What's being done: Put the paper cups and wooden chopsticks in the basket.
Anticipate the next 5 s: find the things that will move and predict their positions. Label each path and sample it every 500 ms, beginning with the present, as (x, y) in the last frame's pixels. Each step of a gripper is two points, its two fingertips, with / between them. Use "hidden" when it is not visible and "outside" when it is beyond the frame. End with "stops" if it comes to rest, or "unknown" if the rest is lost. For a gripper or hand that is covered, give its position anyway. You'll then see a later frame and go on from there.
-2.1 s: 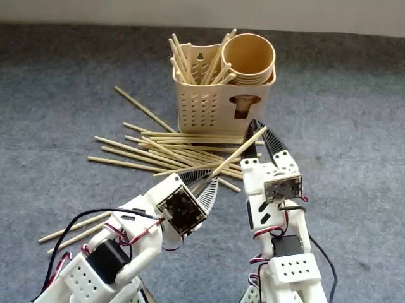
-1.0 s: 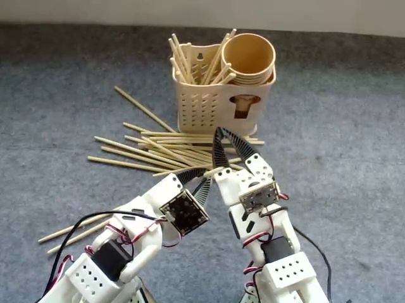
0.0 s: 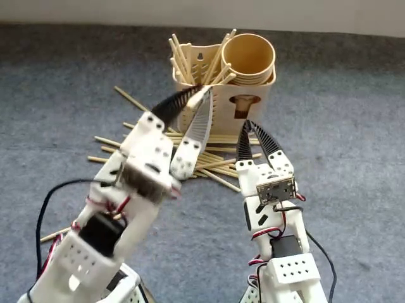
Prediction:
wooden chopstick: (196, 101) (196, 60) (192, 81) stops
left gripper: (202, 86)/(211, 89) (193, 40)/(202, 43) (185, 52)/(208, 56) (134, 101)/(158, 105) (123, 158)/(138, 170) (120, 193)/(131, 206) (120, 197)/(130, 210) (121, 202)/(130, 213) (118, 186)/(127, 200) (117, 194)/(126, 208) (117, 201)/(125, 214)

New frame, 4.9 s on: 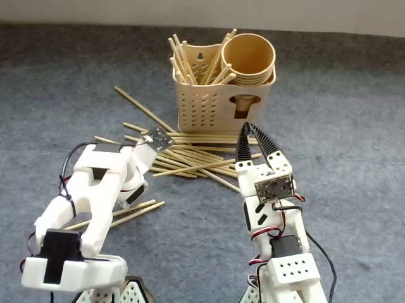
wooden chopstick: (97, 220) (98, 223) (99, 226) (85, 223) hidden hidden (192, 54) (192, 68) (192, 78) stops
wooden chopstick: (107, 227) (108, 229) (109, 230) (120, 246) stops
left gripper: (116, 200)/(125, 214) (119, 205)/(125, 215) (121, 211)/(125, 216) (116, 182)/(120, 186) (124, 116)/(129, 119) (150, 33)/(158, 34) (171, 0)/(180, 0) (172, 15)/(189, 17) (124, 69)/(149, 70) (86, 110)/(111, 108) (71, 130)/(93, 125)
right gripper: (245, 122)/(249, 123) (245, 122)/(249, 123) (245, 122)/(249, 123) (245, 122)/(249, 123) (245, 122)/(249, 123) (245, 122)/(249, 123) (245, 122)/(249, 123) (245, 122)/(249, 123) (245, 122)/(249, 123) (233, 140)/(237, 140) (213, 170)/(218, 167)

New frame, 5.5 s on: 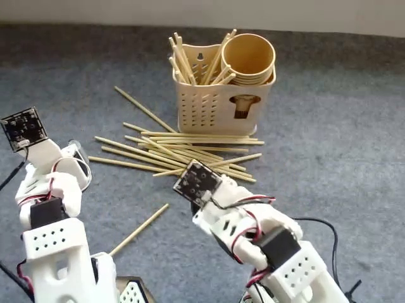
wooden chopstick: (120, 246) (120, 246) (120, 246) (120, 246) (121, 245) (138, 216) (150, 207) (163, 179) (182, 128) (212, 33) (220, 17)
right gripper: (192, 199)/(198, 194) (175, 200)/(190, 199) (158, 210)/(175, 211) (147, 218)/(162, 220) (152, 217)/(157, 218) (165, 175)/(170, 177) (177, 159)/(182, 161) (185, 127)/(190, 128) (198, 75)/(204, 76) (239, 12)/(244, 13) (241, 0)/(247, 0)

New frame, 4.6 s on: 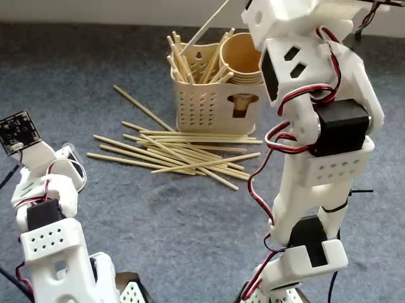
wooden chopstick: (218, 13) (221, 18) (215, 63) hidden hidden hidden hidden (209, 86) stops
wooden chopstick: (141, 164) (141, 164) (141, 164) (141, 164) (141, 164) (141, 164) (141, 164) (141, 164) (141, 164) (141, 161) (144, 139)
wooden chopstick: (206, 163) (206, 163) (206, 163) (206, 163) (206, 163) (206, 163) (206, 163) (207, 161) (208, 165) (212, 174) (211, 179)
right gripper: (248, 0)/(254, 0) (240, 0)/(246, 0) (223, 33)/(236, 35) (201, 74)/(217, 71) (184, 119)/(200, 110) (179, 141)/(191, 130) (175, 163)/(183, 149) (175, 178)/(181, 164) (177, 179)/(182, 166) (177, 179)/(181, 171) (173, 160)/(177, 156)

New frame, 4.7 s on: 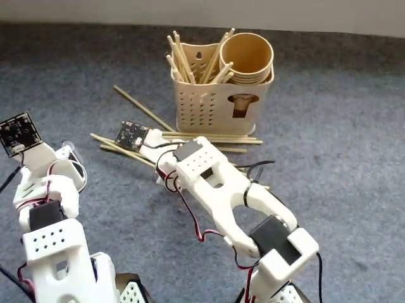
wooden chopstick: (142, 160) (145, 125) (149, 89) (159, 61) (180, 45) (200, 36) (213, 39) (218, 43) (200, 63) (189, 76) (189, 76)
wooden chopstick: (214, 179) (210, 179) (206, 179) stops
right gripper: (176, 179)/(179, 174) (171, 147)/(175, 143) (166, 115)/(171, 112) (167, 83)/(173, 80) (179, 49)/(186, 47) (194, 34)/(202, 33) (209, 40)/(216, 39) (215, 36)/(223, 35) (218, 38)/(235, 35) (215, 62)/(238, 57) (204, 120)/(224, 112)

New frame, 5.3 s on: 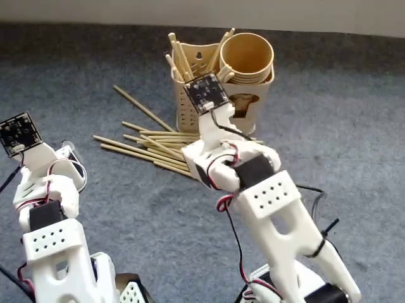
wooden chopstick: (203, 179) (203, 179) (203, 180) (204, 187) (206, 196) (203, 189) (197, 156) (190, 96) (190, 37) (204, 18) (209, 64)
wooden chopstick: (153, 160) (153, 160) (152, 160) (151, 157) (153, 162) (147, 170) stops
wooden chopstick: (146, 152) (145, 150) (145, 147) (148, 149) (149, 146) (148, 143) stops
right gripper: (197, 155)/(216, 145) (195, 167)/(212, 156) (192, 179)/(207, 168) (195, 188)/(205, 180) (199, 191)/(203, 187) (195, 181)/(199, 177) (191, 152)/(196, 149) (186, 96)/(192, 94) (184, 31)/(192, 30) (199, 8)/(207, 8) (204, 26)/(219, 21)

